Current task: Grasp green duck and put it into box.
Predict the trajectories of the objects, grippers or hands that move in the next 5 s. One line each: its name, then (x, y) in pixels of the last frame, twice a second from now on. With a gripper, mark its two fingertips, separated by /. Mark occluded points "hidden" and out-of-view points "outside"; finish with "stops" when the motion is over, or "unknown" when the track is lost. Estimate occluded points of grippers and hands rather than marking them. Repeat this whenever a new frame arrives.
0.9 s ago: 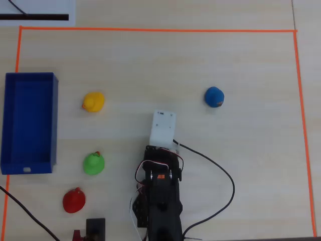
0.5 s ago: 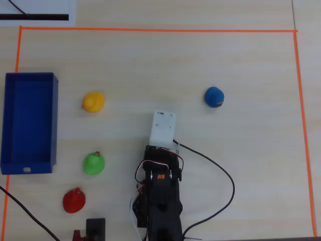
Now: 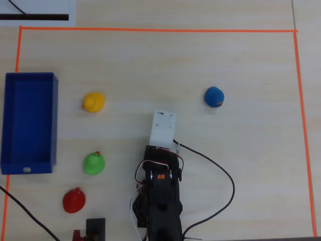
gripper: (159, 148)/(158, 148) (159, 148)/(158, 148) (159, 148)/(158, 148) (159, 148)/(158, 148) (158, 148)/(157, 148) (160, 147)/(150, 145) (146, 121)/(117, 116) (111, 144)/(82, 145) (107, 156)/(81, 158) (108, 160)/(83, 162) (108, 164)/(102, 164)

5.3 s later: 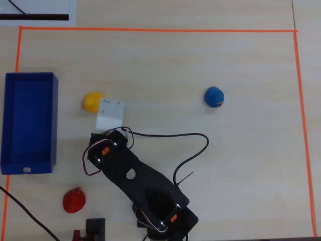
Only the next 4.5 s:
green rubber duck: (106, 142) (58, 126) hidden hidden hidden (40, 126) (42, 128) stops
gripper: (107, 148)/(102, 147) (53, 126)/(47, 125) (28, 129)/(21, 129) (36, 133)/(12, 134) (59, 100)/(26, 94) (95, 86)/(93, 86) (142, 103)/(142, 103) (158, 117)/(158, 117) (162, 141)/(162, 141) (162, 149)/(162, 149)

